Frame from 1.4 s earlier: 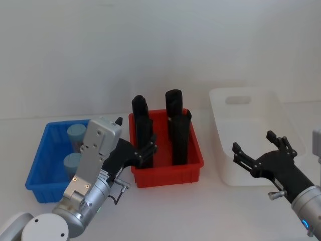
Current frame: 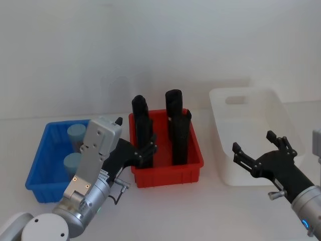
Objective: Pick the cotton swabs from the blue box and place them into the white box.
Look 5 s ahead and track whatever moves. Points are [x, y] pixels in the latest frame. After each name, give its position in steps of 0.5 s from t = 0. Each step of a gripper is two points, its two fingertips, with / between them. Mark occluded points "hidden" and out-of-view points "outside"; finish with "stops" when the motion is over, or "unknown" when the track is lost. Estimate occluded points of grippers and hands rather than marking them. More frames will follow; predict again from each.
cotton swab jar with light blue lid: [75, 167] [75, 167] [75, 167] [75, 167] [75, 167] [75, 167] [75, 167] [76, 167] [74, 167] [72, 166] [72, 154]
robot's left gripper: [120, 122]/[153, 137] [120, 122]/[153, 137] [119, 121]/[152, 137] [103, 122]/[136, 136] [77, 130]/[109, 140] [62, 136]/[93, 144] [59, 143]/[88, 150] [58, 151]/[86, 157] [60, 156]/[84, 161] [62, 160]/[81, 163] [60, 145]/[80, 149]

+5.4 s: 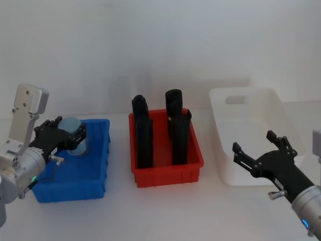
cotton swab jar with light blue lid: [73, 135] [96, 131] [119, 127] [137, 126] [145, 127] [147, 128] [148, 128] [148, 128] [148, 128] [148, 128] [146, 126]
robot's left gripper: [61, 122]/[82, 127] [76, 110]/[97, 118] [107, 106]/[125, 117] [131, 107]/[149, 119] [139, 107]/[156, 120] [141, 107]/[158, 120] [142, 108]/[158, 121] [142, 107]/[158, 120] [142, 107]/[158, 120] [142, 107]/[158, 120] [137, 105]/[162, 124]
robot's right gripper: [235, 146]/[267, 134] [235, 146]/[267, 134] [235, 146]/[267, 134] [235, 146]/[267, 134] [227, 148]/[258, 134] [198, 154]/[227, 134] [168, 159]/[193, 133] [153, 156]/[177, 130] [142, 150]/[166, 125] [137, 142]/[155, 125] [136, 139]/[151, 124]

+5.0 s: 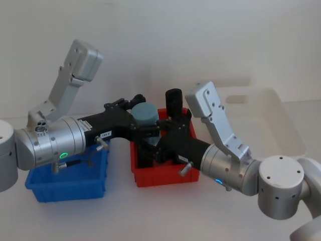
cotton swab jar with light blue lid: [146, 126] [153, 124] [177, 119] [217, 111] [237, 111] [242, 116] [247, 121] [250, 134] [253, 149] [255, 161] [255, 161]
robot's right gripper: [136, 139]/[151, 124] [139, 137]/[154, 122] [163, 130]/[180, 118] [203, 121]/[221, 112] [240, 117]/[258, 111] [247, 123]/[265, 118] [239, 130]/[256, 124] [231, 133]/[255, 124] [230, 123]/[256, 114] [234, 109]/[262, 99] [235, 106]/[264, 96]

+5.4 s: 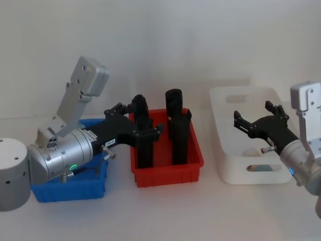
robot's left gripper: [134, 108]/[161, 127] [129, 113]/[158, 131] [123, 119]/[155, 135] [120, 122]/[153, 138] stops
robot's right gripper: [236, 114]/[266, 104] [236, 127]/[267, 116] [235, 140]/[267, 128] [235, 146]/[268, 134] [235, 145]/[267, 134] [224, 144]/[254, 131] [205, 141]/[232, 127] [184, 140]/[207, 125] [170, 139]/[192, 124] [166, 137]/[187, 122] [166, 134]/[178, 126]

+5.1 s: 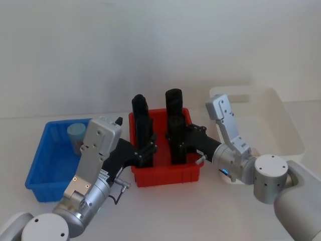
black folded umbrella: [178, 139] [184, 124] [194, 107] [216, 90] [237, 92] [242, 107] [234, 132] [225, 137] [225, 140] stops
robot's right gripper: [166, 133]/[177, 126] [170, 122]/[180, 115] [183, 97]/[195, 90] [208, 79]/[221, 73] [229, 81]/[243, 75] [234, 94]/[247, 89] [227, 103]/[251, 93] [226, 103]/[255, 92] stops

